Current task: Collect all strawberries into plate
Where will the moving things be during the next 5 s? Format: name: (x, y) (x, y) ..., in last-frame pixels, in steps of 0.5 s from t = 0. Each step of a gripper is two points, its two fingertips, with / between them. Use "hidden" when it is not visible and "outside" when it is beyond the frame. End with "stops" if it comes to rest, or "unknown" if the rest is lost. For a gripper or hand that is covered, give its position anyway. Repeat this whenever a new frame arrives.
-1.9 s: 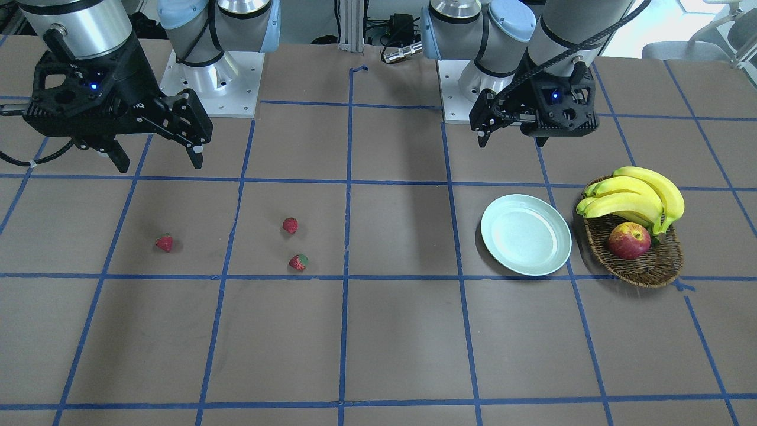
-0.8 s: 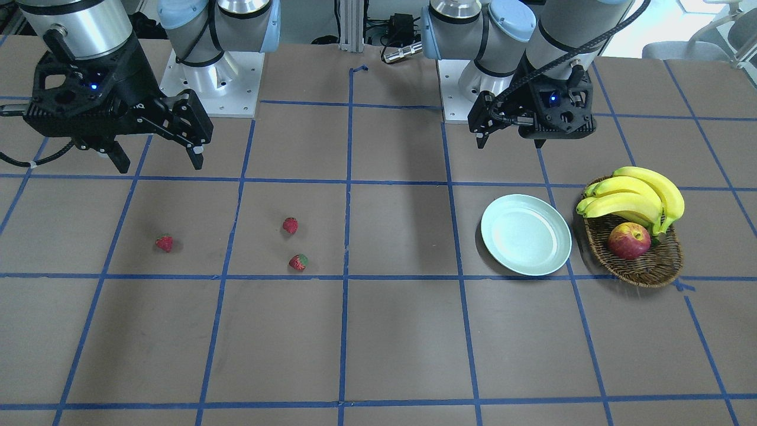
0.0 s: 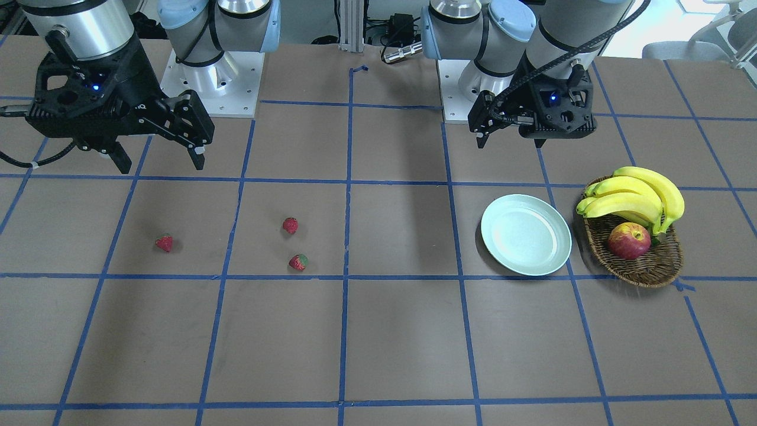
red strawberry: (298, 263) (298, 263) (298, 263) (298, 263) (298, 263) (298, 263) (299, 263) (312, 257) (345, 243) (387, 226) (402, 218)
robot's right gripper: (199, 166)/(131, 169) (209, 169)/(144, 173) (267, 226)/(212, 228) (316, 260)/(271, 254) (320, 271)/(279, 263) (318, 269)/(280, 260) (308, 264)/(290, 259) (308, 264)/(292, 260) (369, 242)/(353, 238) (410, 222)/(394, 219) (414, 221)/(391, 216)

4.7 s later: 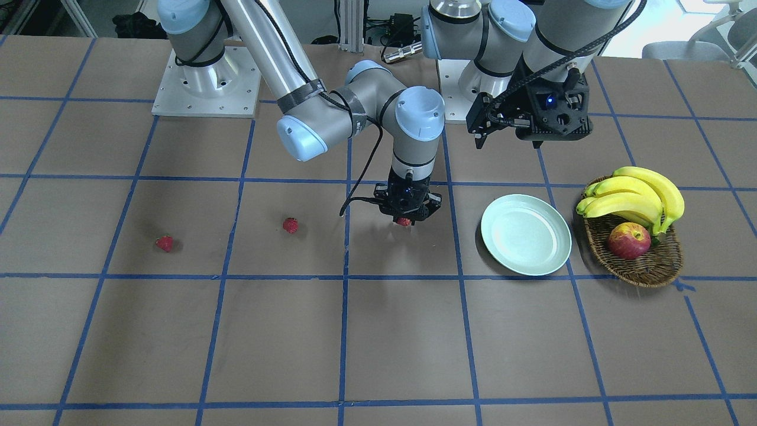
red strawberry: (290, 225) (290, 225) (290, 225) (290, 225) (290, 225) (290, 228) (291, 232) (306, 235) (356, 239) (406, 242) (414, 246)
robot's right gripper: (411, 221)/(396, 218) (417, 222)/(387, 215) (353, 219)/(311, 210) (311, 217)/(272, 213) (310, 224)/(274, 223) (306, 224)/(273, 225) (297, 228)/(281, 228) (309, 240)/(294, 239) (380, 246)/(365, 245) (415, 245)/(401, 243) (423, 243)/(396, 237)

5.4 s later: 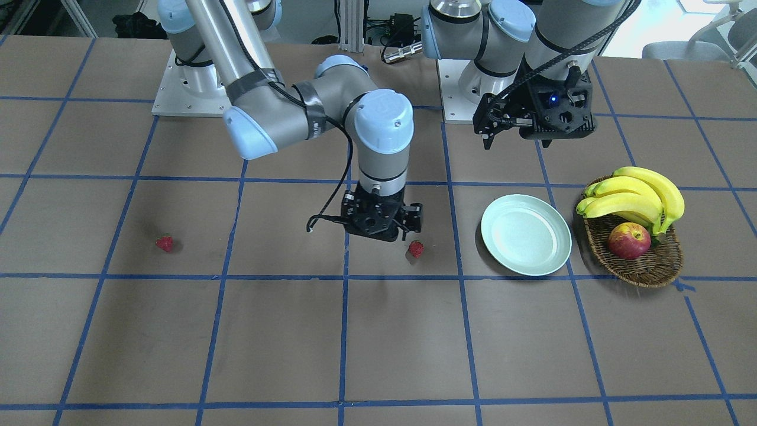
red strawberry: (164, 244) (164, 244) (164, 244) (164, 244) (164, 244) (175, 247) (200, 255) hidden hidden hidden hidden
robot's right gripper: (402, 235)/(360, 227) (253, 229)/(204, 222) (180, 222)/(133, 226) (184, 236)/(141, 245) (188, 241)/(148, 251) (176, 247)/(162, 250) (184, 256)/(169, 258) (297, 254)/(282, 253) (369, 249)/(355, 247) (386, 255)/(371, 253) (382, 242)/(341, 237)

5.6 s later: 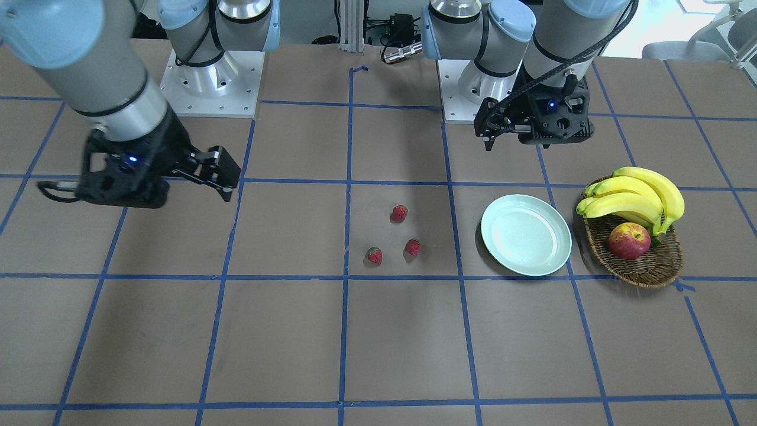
robot's left gripper: (541, 144)/(489, 147) (531, 169)/(482, 173) (489, 217)/(447, 222) (456, 233)/(417, 237) (443, 246)/(405, 249) (427, 251)/(400, 253) (427, 258)/(414, 259) (501, 260)/(486, 261) (548, 250)/(533, 250) (545, 242)/(530, 242) (554, 246)/(515, 246)
robot's right gripper: (232, 196)/(174, 192) (141, 148)/(68, 149) (140, 141)/(70, 141) (149, 137)/(81, 137) (159, 137)/(91, 137) (218, 139)/(152, 139) (221, 148)/(154, 149) (222, 148)/(155, 150) (216, 151)/(149, 152) stops

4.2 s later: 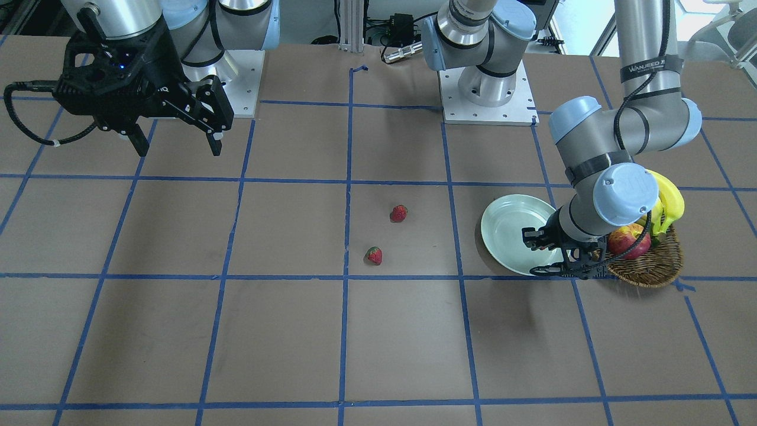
red strawberry: (374, 256) (374, 256) (374, 256) (374, 256) (374, 256) (375, 256) (385, 259) (407, 264) hidden hidden hidden
robot's left gripper: (547, 246)/(533, 247) (548, 242)/(527, 242) (543, 251)/(502, 251) (478, 257)/(437, 262) (413, 255)/(376, 267) (393, 254)/(359, 269) (381, 255)/(368, 261) (404, 263)/(391, 268) (488, 258)/(474, 261) (543, 242)/(529, 244) (545, 237)/(522, 240)

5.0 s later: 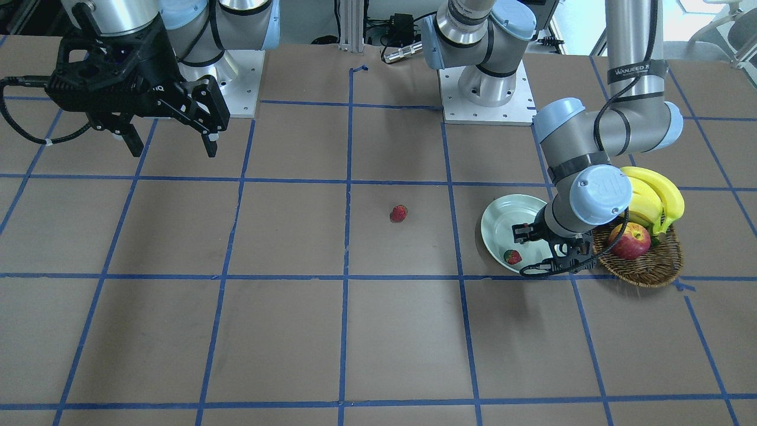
red strawberry: (399, 214) (399, 214) (399, 214) hidden hidden hidden (390, 211) hidden (392, 212) (421, 217) (464, 225)
robot's left gripper: (543, 237)/(524, 240) (524, 244)/(484, 250) (435, 223)/(396, 234) (415, 216)/(379, 227) (411, 216)/(381, 225) (397, 222)/(397, 222) (408, 226)/(407, 226) (414, 208)/(387, 218) (414, 203)/(382, 214) (399, 206)/(386, 211) (430, 223)/(417, 228)

